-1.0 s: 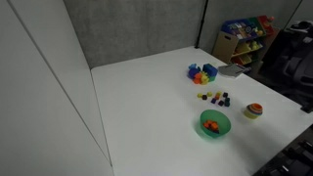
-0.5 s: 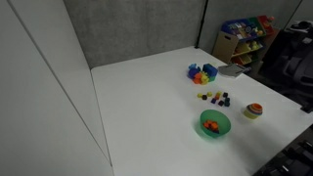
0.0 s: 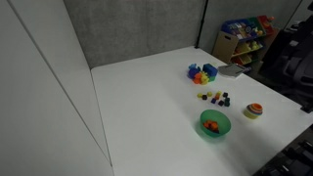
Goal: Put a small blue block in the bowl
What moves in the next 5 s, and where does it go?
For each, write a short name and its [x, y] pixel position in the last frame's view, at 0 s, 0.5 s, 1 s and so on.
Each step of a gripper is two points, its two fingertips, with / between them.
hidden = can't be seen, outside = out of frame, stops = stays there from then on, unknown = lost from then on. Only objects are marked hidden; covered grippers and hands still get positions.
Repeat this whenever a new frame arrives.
gripper: [291, 51]/[286, 54] [270, 58]/[260, 62] [251, 67]/[239, 71] [240, 76]/[227, 80] [230, 82]/[217, 86] [222, 88]/[211, 92] [221, 91]/[210, 95] [224, 93]/[214, 97] [223, 96]/[213, 100] [221, 98]/[211, 102] [217, 100]/[210, 103]

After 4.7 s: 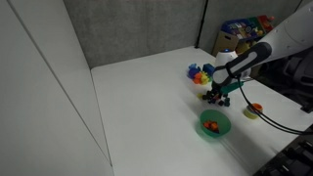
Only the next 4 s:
small blue block: [214, 101] [213, 101] [209, 97] [209, 92] [216, 95] [221, 106] [221, 113] [220, 119] [219, 124]
gripper: [220, 98]/[210, 103] [215, 100]/[211, 102] [212, 96]/[209, 98] [211, 89]/[208, 91] [219, 92]/[216, 94] [223, 101]/[220, 105] [236, 96]/[229, 107] [260, 78]/[247, 90] [287, 67]/[271, 75]

